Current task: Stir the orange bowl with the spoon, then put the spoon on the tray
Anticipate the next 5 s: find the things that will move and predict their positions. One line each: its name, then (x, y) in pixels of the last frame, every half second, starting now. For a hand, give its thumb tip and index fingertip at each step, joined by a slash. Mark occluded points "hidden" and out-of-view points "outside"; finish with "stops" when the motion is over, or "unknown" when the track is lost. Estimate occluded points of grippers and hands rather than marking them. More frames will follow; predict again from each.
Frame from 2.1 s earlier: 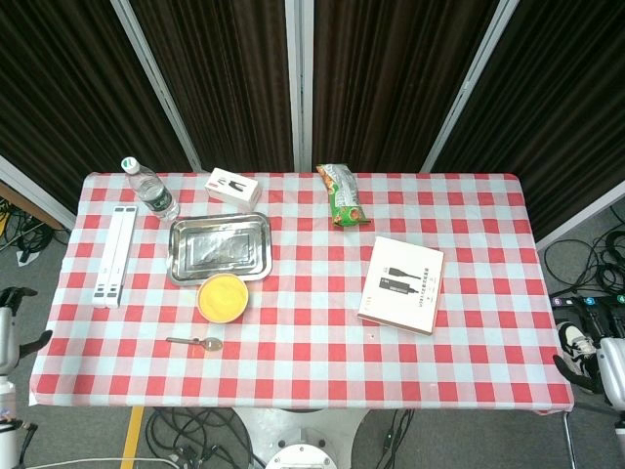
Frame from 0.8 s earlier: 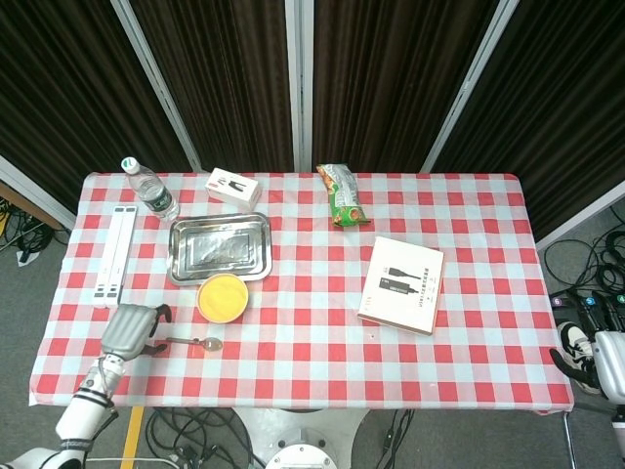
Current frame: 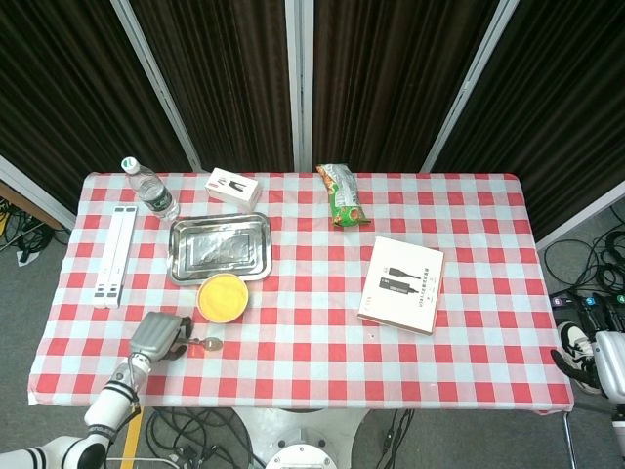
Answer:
metal spoon: (195, 343) (194, 347) (181, 328) (195, 297) (202, 294) (203, 295) (204, 295) (203, 295) (202, 294) (201, 288) (204, 281)
left hand: (186, 348)/(189, 335) (186, 349)/(190, 338) (173, 330)/(176, 321) (186, 300)/(188, 291) (190, 296)/(194, 287) (188, 297)/(192, 282) (190, 298)/(194, 286) (189, 295)/(194, 286) (189, 294)/(193, 285) (190, 289)/(195, 280) (199, 282)/(206, 274)

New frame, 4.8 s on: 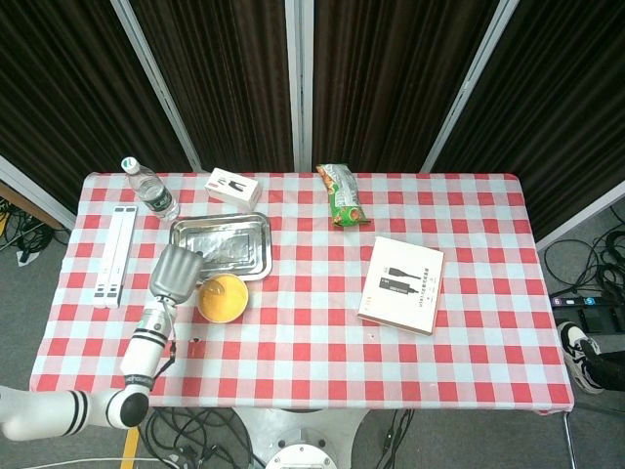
metal spoon: (200, 281) (209, 282) (211, 290) (211, 295) (208, 290) (208, 284) (212, 289) (215, 293) (210, 292) (206, 291) (204, 284)
left hand: (192, 282)/(198, 275) (206, 284)/(213, 274) (208, 291)/(216, 281) (207, 294)/(214, 284) (201, 289)/(207, 278) (203, 284)/(210, 274) (209, 290)/(216, 278) (212, 294)/(220, 282) (205, 292)/(212, 280) (196, 288)/(202, 276) (196, 283)/(203, 271)

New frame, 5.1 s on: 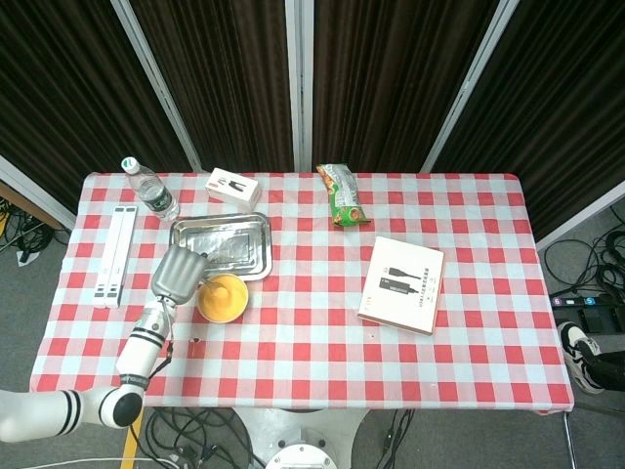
metal spoon: (203, 282) (212, 284) (214, 280) (209, 278) (200, 278) (197, 279) (198, 273) (210, 262) (221, 255) stops
left hand: (196, 281)/(203, 270) (210, 284)/(217, 273) (211, 280)/(219, 268) (207, 278)/(214, 266) (199, 278)/(207, 265) (195, 278)/(202, 266) (195, 272)/(203, 260) (194, 263)/(199, 253) (204, 261)/(208, 243) (150, 273)/(150, 248) (90, 301)/(85, 267)

